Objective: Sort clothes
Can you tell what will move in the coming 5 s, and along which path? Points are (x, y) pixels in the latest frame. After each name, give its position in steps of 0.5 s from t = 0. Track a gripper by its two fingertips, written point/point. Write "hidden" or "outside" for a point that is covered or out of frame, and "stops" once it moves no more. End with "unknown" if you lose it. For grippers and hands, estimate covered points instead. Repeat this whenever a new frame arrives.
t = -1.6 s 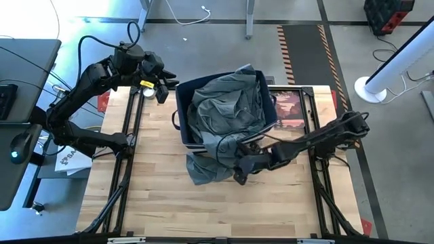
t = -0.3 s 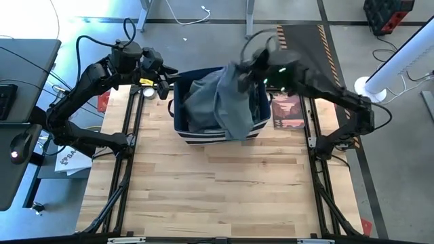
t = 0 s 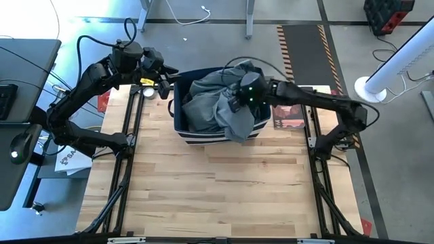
grey garment: (221, 102) (221, 102) (220, 101) (221, 100) (221, 100) (223, 99) (228, 97) (227, 98) (226, 100) (231, 97) (231, 97)
navy striped fabric basket: (221, 105) (221, 105) (221, 105) (222, 104) (222, 104) (223, 103) (223, 101) (224, 101) (226, 101) stops
robot's left gripper: (177, 71)/(180, 76) (177, 72)/(180, 76) (177, 70)/(181, 74) (180, 71)/(184, 75) (174, 85)/(179, 89) (176, 71)/(180, 75) (171, 69)/(175, 73) (163, 90)/(167, 94) (175, 111)/(178, 114) (169, 87)/(173, 90) (155, 69)/(157, 73)
robot's right gripper: (234, 94)/(234, 93) (236, 66)/(241, 62) (227, 101)/(231, 98) (228, 94)/(235, 91) (253, 78)/(260, 76) (262, 112)/(270, 109) (261, 82)/(269, 81) (246, 86)/(253, 84) (246, 95)/(253, 90) (252, 56)/(258, 50) (263, 70)/(264, 64)

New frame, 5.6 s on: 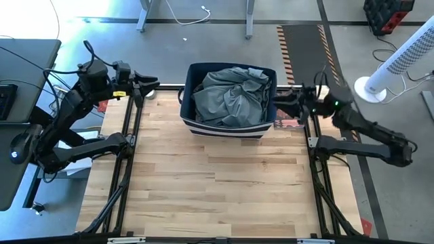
robot's left gripper: (157, 79)/(159, 83) (157, 78)/(159, 82) (157, 78)/(159, 82) (157, 78)/(159, 82) (157, 78)/(159, 82) (157, 78)/(159, 82) (157, 78)/(159, 82) (159, 92)/(161, 100) (165, 111)/(167, 125) (171, 127)/(172, 142) (171, 125)/(172, 142)
robot's right gripper: (273, 101)/(271, 97) (265, 121)/(264, 117) (282, 119)/(280, 112) (285, 128)/(285, 119) (279, 132)/(280, 123) (273, 143)/(273, 134) stops

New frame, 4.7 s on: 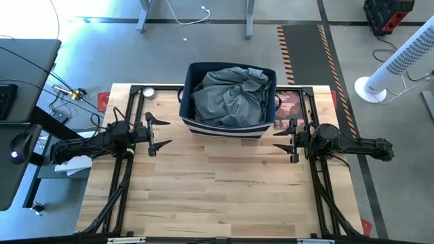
robot's left gripper: (171, 124)/(172, 141) (171, 126)/(172, 143) (171, 127)/(172, 143) (171, 127)/(172, 143) (171, 128)/(172, 144) (172, 132)/(171, 149) stops

